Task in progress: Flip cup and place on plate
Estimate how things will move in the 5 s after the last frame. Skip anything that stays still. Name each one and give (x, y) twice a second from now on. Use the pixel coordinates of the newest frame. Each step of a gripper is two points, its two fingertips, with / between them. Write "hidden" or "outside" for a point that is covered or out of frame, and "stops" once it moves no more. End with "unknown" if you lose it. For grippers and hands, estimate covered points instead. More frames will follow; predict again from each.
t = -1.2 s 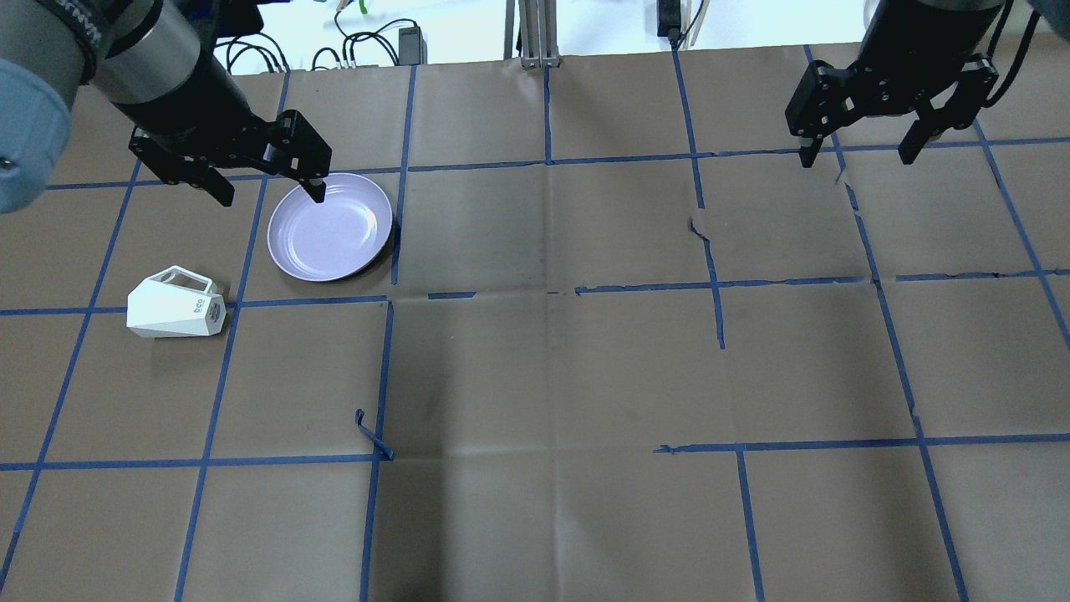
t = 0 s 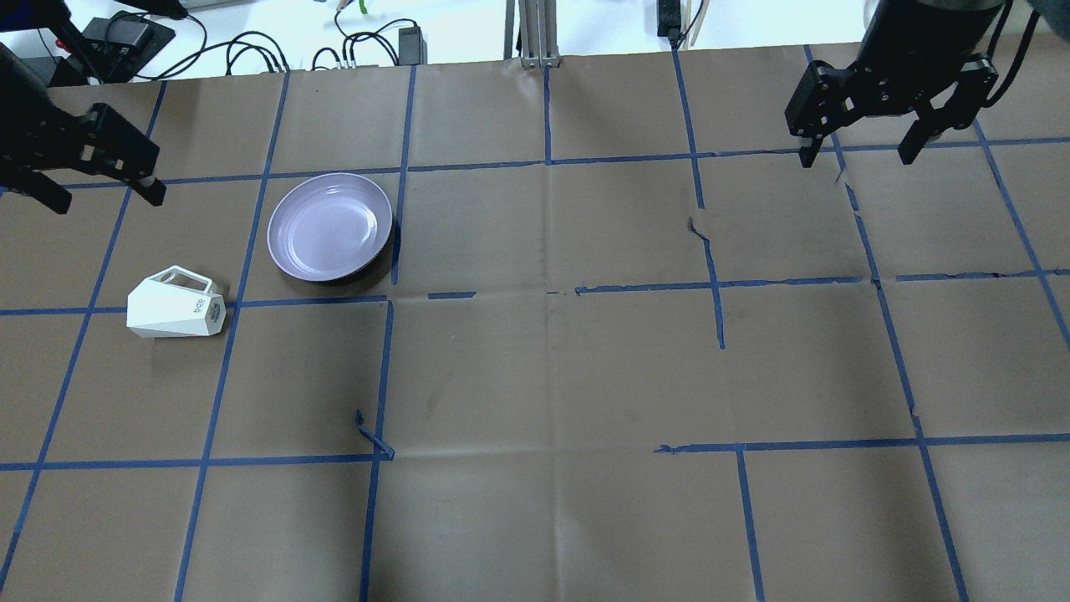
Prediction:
white faceted mug: (174, 306) (174, 306) (174, 306) (174, 306) (174, 306) (174, 306) (174, 306) (175, 305) (176, 292) (176, 271) (177, 249)
robot's left gripper: (73, 207)/(160, 199) outside outside outside (28, 308)/(47, 301) (86, 297)/(96, 286) (130, 293)/(135, 279) (156, 300)/(158, 288) (158, 300)/(159, 297) (138, 279)/(139, 277) (156, 246)/(158, 244)

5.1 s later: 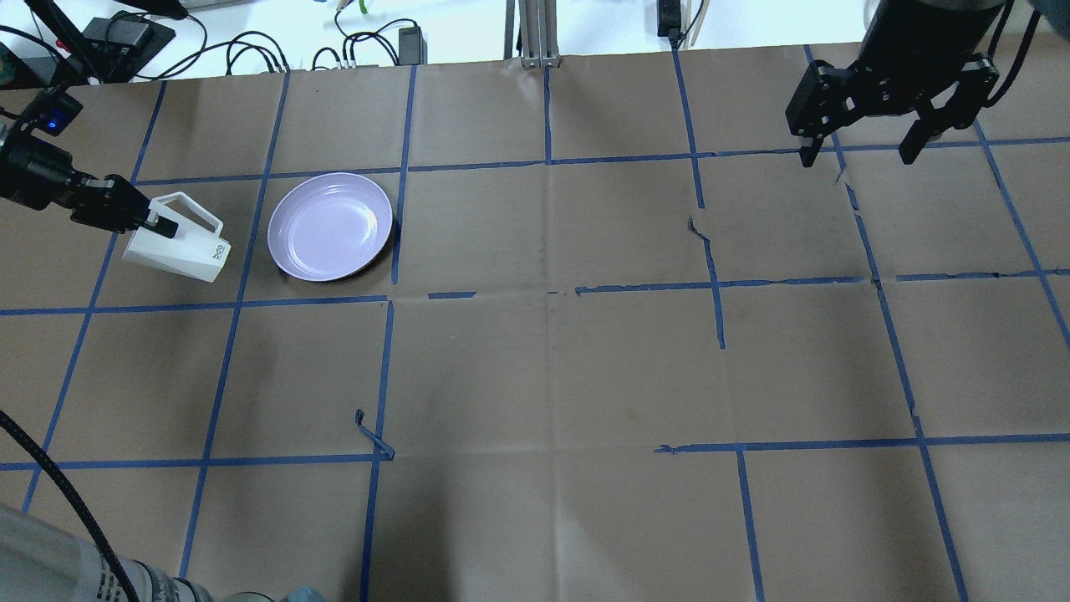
white faceted mug: (177, 242) (242, 205) (283, 190) (301, 198) (313, 216) (323, 226) (329, 221) stops
robot's left gripper: (172, 234)/(175, 232) (252, 193)/(258, 192) (301, 172)/(307, 171) (321, 196)/(327, 195) (332, 210)/(339, 210) (323, 213)/(349, 213) (304, 204)/(362, 202) (285, 182)/(349, 179) (285, 174)/(360, 174) (271, 179)/(353, 180) (261, 176)/(344, 177)

